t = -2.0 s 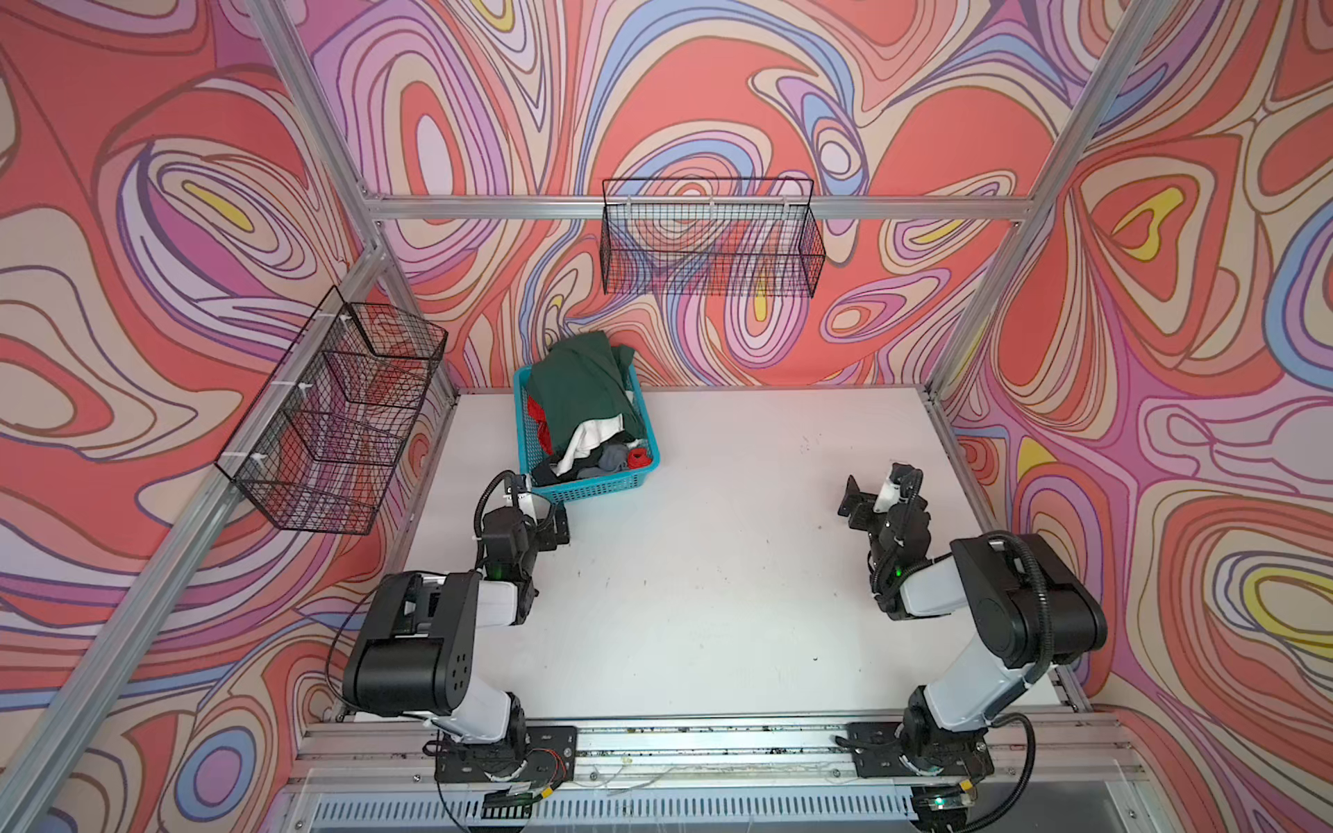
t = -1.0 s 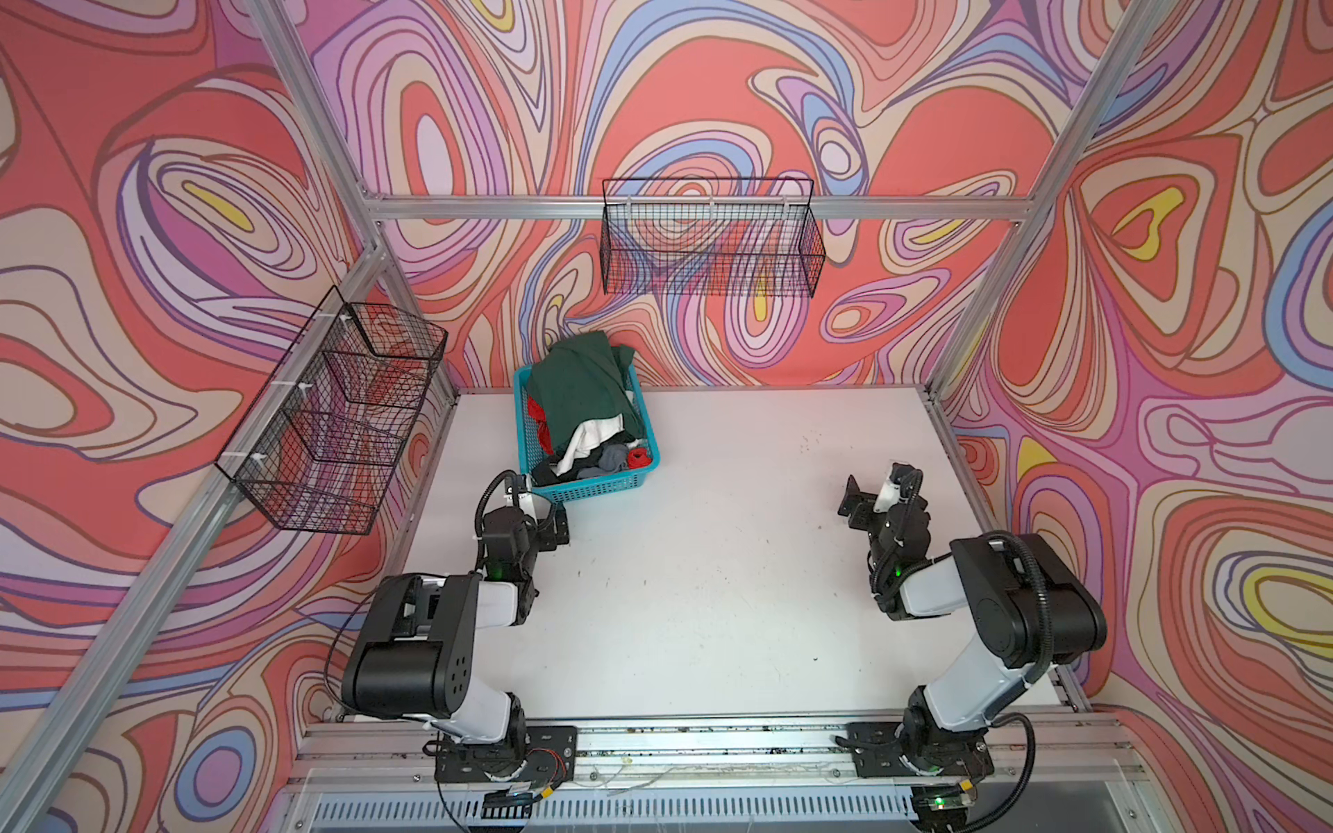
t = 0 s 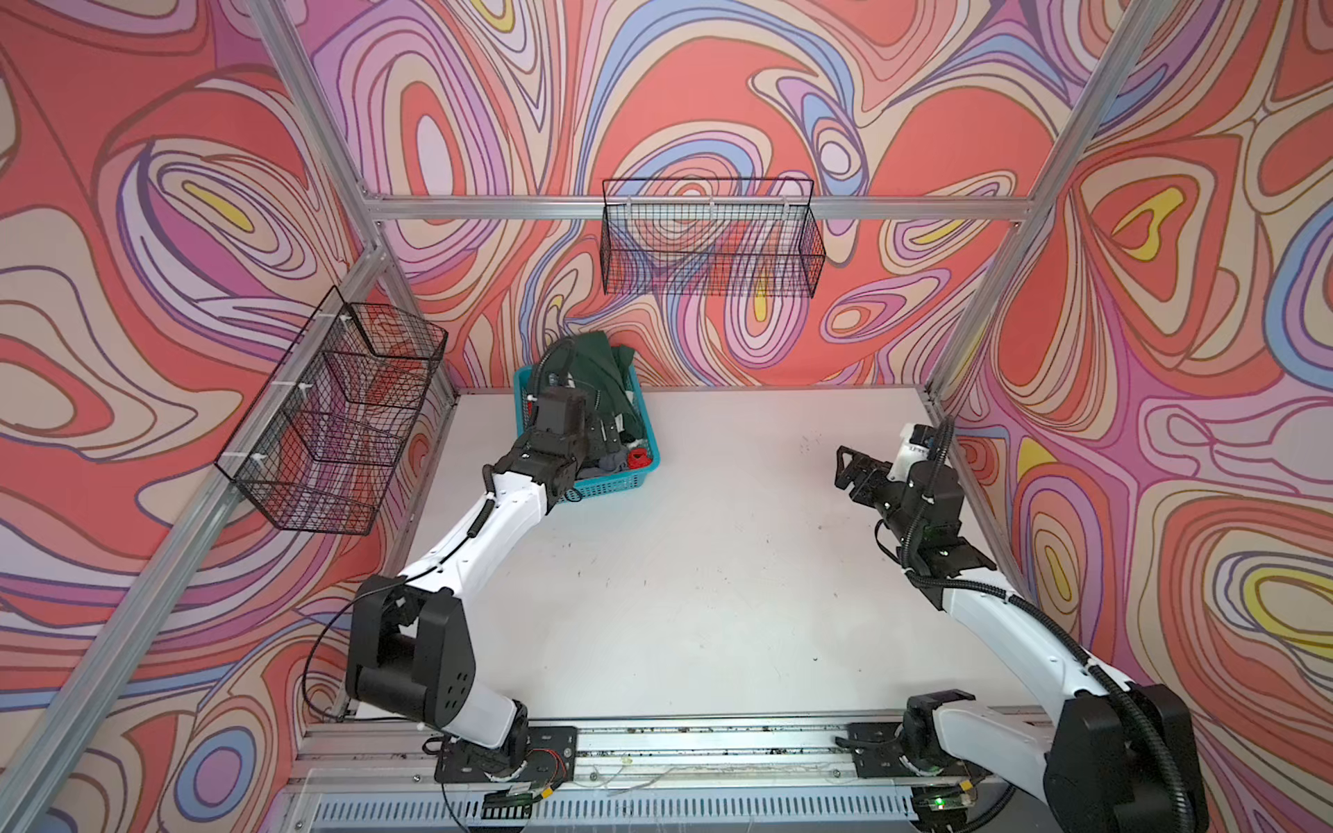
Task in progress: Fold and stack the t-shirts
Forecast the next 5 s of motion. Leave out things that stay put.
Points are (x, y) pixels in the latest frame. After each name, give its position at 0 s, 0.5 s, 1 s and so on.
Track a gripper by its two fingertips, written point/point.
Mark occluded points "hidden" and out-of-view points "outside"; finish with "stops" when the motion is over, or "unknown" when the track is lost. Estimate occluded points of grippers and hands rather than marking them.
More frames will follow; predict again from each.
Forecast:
dark green t-shirt: (581, 387) (581, 387) (581, 387) (581, 387) (581, 387) (579, 387) (576, 393) (582, 403) (594, 417) (597, 424) (601, 426)
robot's left gripper: (558, 431)/(609, 422) (611, 427)/(652, 424) (617, 410)/(652, 407) (612, 402)/(636, 402) (616, 399)/(617, 399) (584, 330)/(584, 330) (566, 239)/(567, 239) (594, 319)/(595, 319) (626, 346)/(627, 346) (628, 360)/(629, 360) (626, 383)/(626, 383)
robot's right gripper: (839, 449)/(881, 464) (832, 461)/(872, 477) (825, 468)/(863, 485) (822, 469)/(859, 486) (821, 469)/(857, 487) (799, 471)/(836, 486) (767, 465)/(804, 475) (679, 463)/(716, 456) (614, 463)/(647, 445) (596, 430)/(627, 410) (591, 390)/(619, 377)

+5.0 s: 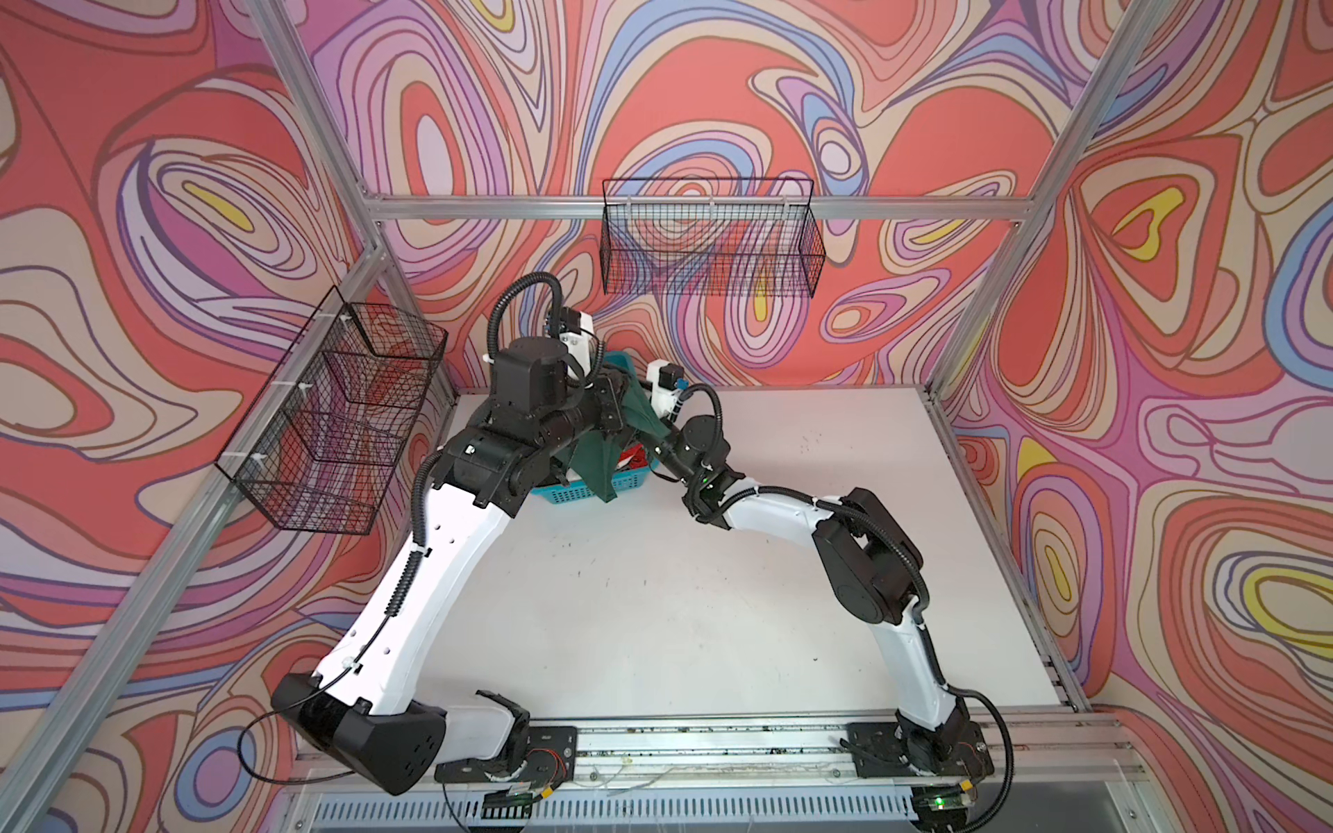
dark green t-shirt: (600, 427) (609, 412) (614, 398) (618, 385) (692, 377) (746, 401) (784, 437) (795, 465) (788, 478) (785, 485) (785, 489)
teal laundry basket with clothes: (585, 431) (591, 431) (596, 432) (601, 433) (610, 462) (603, 476) (589, 481) (581, 483) (575, 482) (555, 475) (503, 457)
robot's left gripper: (626, 382)/(627, 382) (587, 415)/(612, 411) (543, 475)/(577, 462) (546, 474)/(574, 461) (540, 468)/(565, 455) (524, 473)/(550, 460) (483, 487)/(512, 471) (495, 466)/(546, 446) (604, 476)/(654, 483) (616, 486)/(654, 499) (557, 467)/(591, 471)
robot's right gripper: (590, 393)/(620, 378) (604, 353)/(604, 353) (600, 319)/(600, 319) (621, 314)/(621, 314) (711, 262)/(711, 262) (823, 223)/(823, 223) (859, 277)/(859, 277) (815, 392)/(870, 396) (793, 425)/(840, 432) (811, 435)/(860, 444) (817, 460)/(867, 470)

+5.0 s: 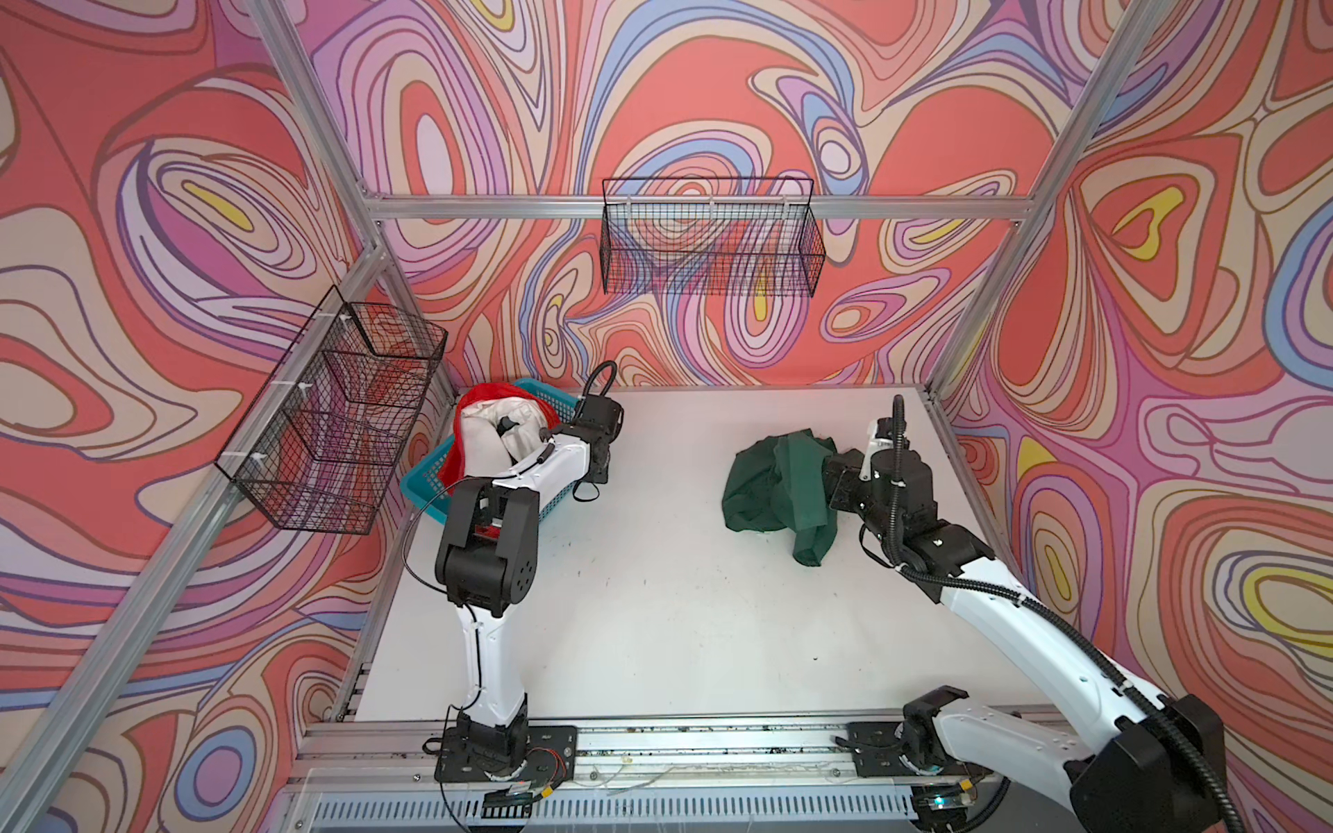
dark green t-shirt: (785, 489) (787, 489) (789, 489) (791, 490) (795, 492) (798, 493) (800, 494) (792, 499) (780, 509) (742, 516) (725, 514)
robot's left gripper: (556, 466)/(590, 470) (558, 441)/(586, 444) (533, 430)/(563, 433) (538, 438)/(582, 442) (611, 456)/(659, 468) (692, 485)/(734, 495) (718, 499)/(752, 507) (733, 507)/(734, 507) (653, 497)/(653, 497) (594, 485)/(595, 485) (598, 455)/(627, 457)
robot's right gripper: (817, 460)/(867, 471) (821, 463)/(872, 474) (824, 466)/(875, 478) (831, 479)/(880, 494) (840, 485)/(876, 499) (859, 495)/(859, 495) (864, 498)/(864, 498) (876, 502)/(876, 502) (910, 469)/(910, 469) (873, 446)/(873, 446) (833, 436)/(879, 447)

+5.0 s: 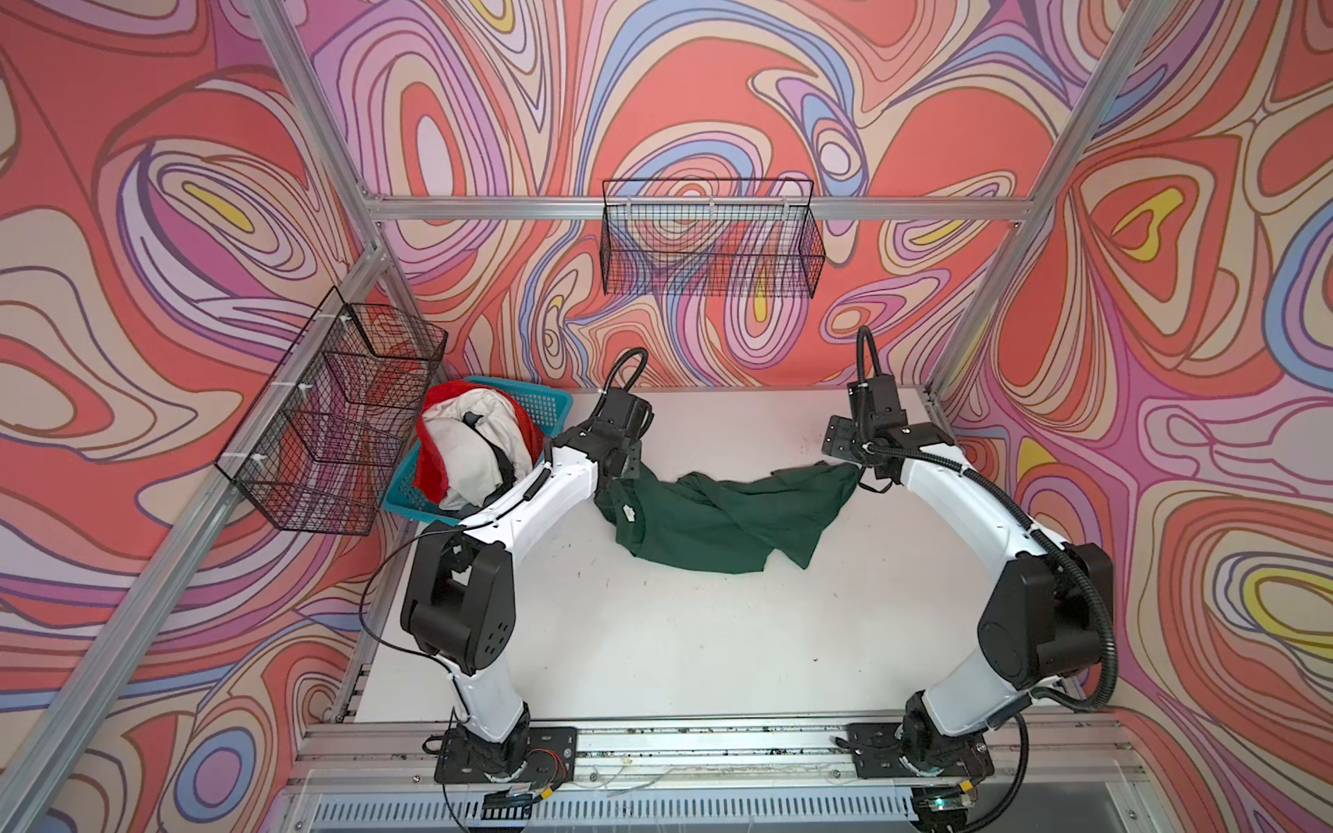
robot's left gripper: (597, 455)/(627, 457) (596, 501)/(648, 504) (631, 535)/(681, 542) (649, 540)/(698, 548) (655, 544)/(703, 554) (659, 545)/(706, 556) (686, 550)/(732, 573) (712, 546)/(752, 572) (733, 557)/(735, 559) (711, 515)/(712, 515) (709, 496)/(710, 497)
robot's right gripper: (833, 436)/(879, 447) (807, 522)/(848, 538) (794, 547)/(827, 561) (788, 550)/(815, 562) (799, 540)/(799, 540) (799, 449)/(799, 449) (849, 432)/(849, 432) (838, 428)/(872, 450) (867, 468)/(898, 495) (832, 530)/(862, 554) (767, 559)/(797, 575)

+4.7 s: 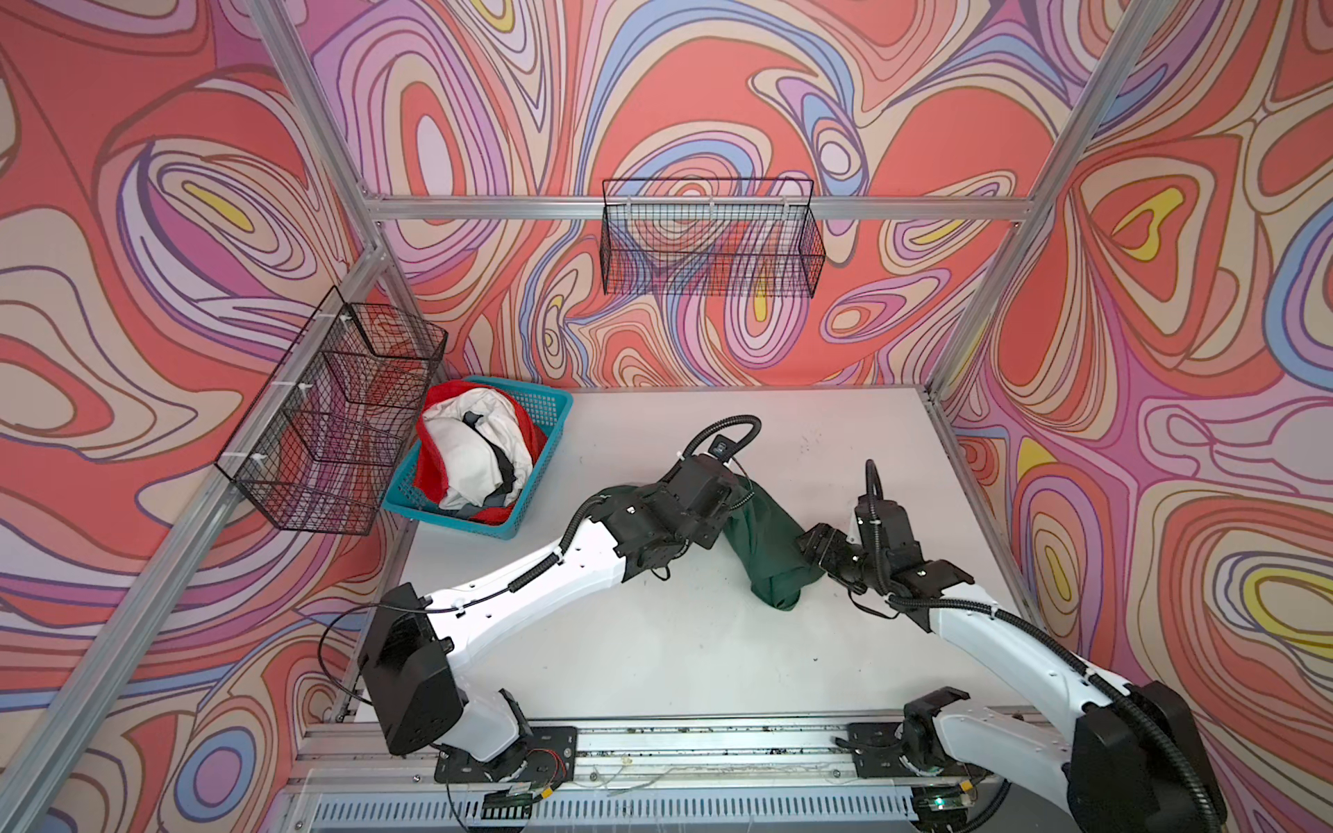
dark green t-shirt: (719, 529) (716, 528) (715, 526) (717, 525) (724, 522) (733, 518) (732, 513) (730, 508) (725, 506) stops
robot's left gripper: (705, 497)/(706, 497) (704, 492)/(705, 493) (703, 489)/(704, 489) (682, 486)/(683, 487) (653, 503)/(654, 504) (659, 509)/(660, 509) (675, 474)/(676, 475) (682, 462)/(683, 462) (682, 463)/(683, 464) (676, 460)/(677, 460) (645, 463)/(646, 463)
robot's right gripper: (795, 540)/(826, 560) (760, 571)/(791, 584) (722, 583)/(760, 585) (762, 577)/(762, 577) (844, 517)/(844, 517) (827, 477)/(864, 490) (796, 551)/(825, 561) (773, 582)/(802, 591) (777, 552)/(801, 556) (797, 537)/(797, 537) (817, 464)/(817, 464)

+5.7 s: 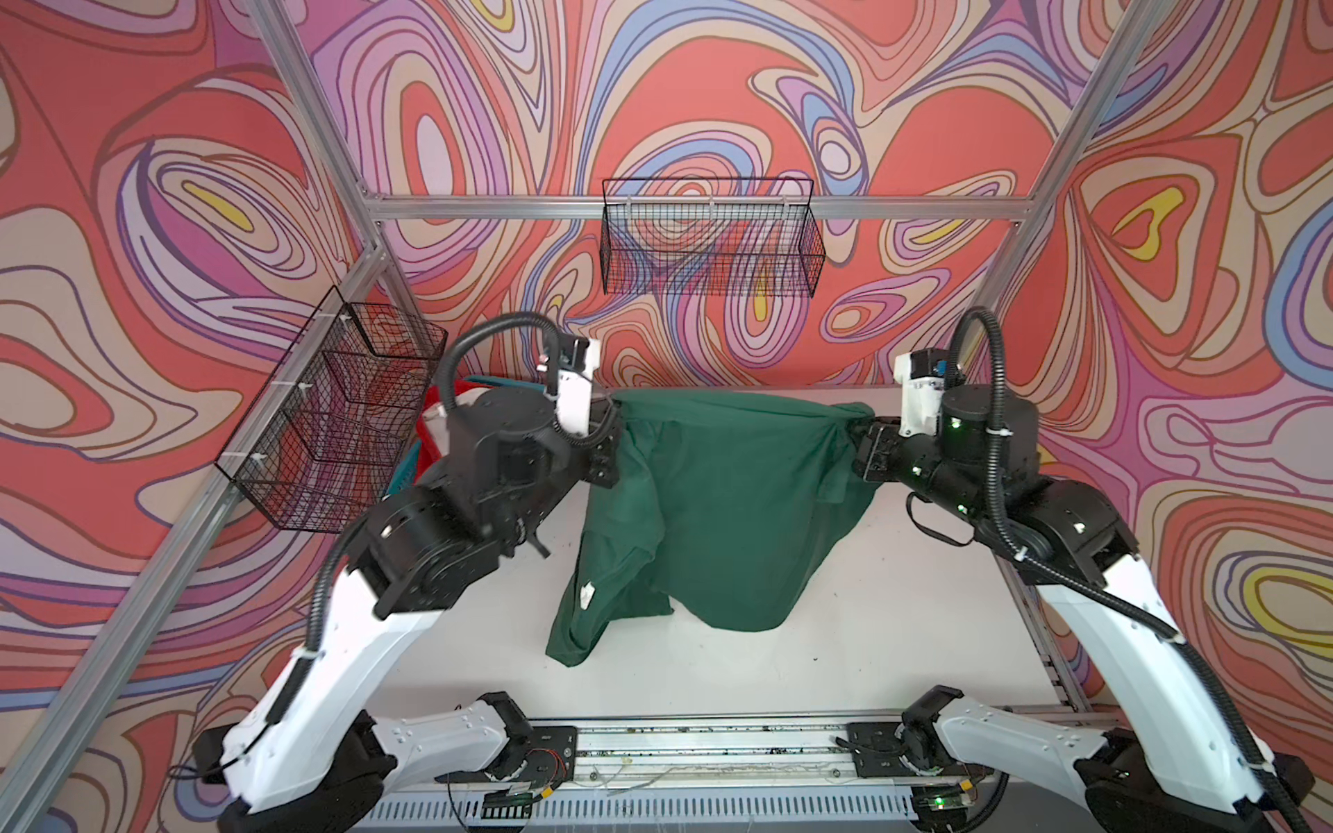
dark green t-shirt: (712, 504) (712, 498) (712, 491) (719, 489) (722, 534) stops
robot's left gripper: (615, 402)/(617, 402) (634, 402)/(635, 402) (624, 414)/(625, 414) (602, 445)/(603, 446) (632, 422)/(632, 422) (634, 414)/(646, 416) (598, 447)/(651, 455) (563, 574)/(614, 574) (583, 604)/(619, 603) (607, 591)/(612, 591) (602, 598)/(602, 598)
robot's right gripper: (849, 424)/(849, 424) (808, 442)/(808, 442) (810, 415)/(810, 415) (881, 398)/(881, 398) (848, 443)/(848, 443) (812, 469)/(812, 469) (809, 440)/(851, 447) (818, 502)/(861, 514) (796, 486)/(833, 496) (788, 482)/(824, 491) (788, 467)/(824, 475)

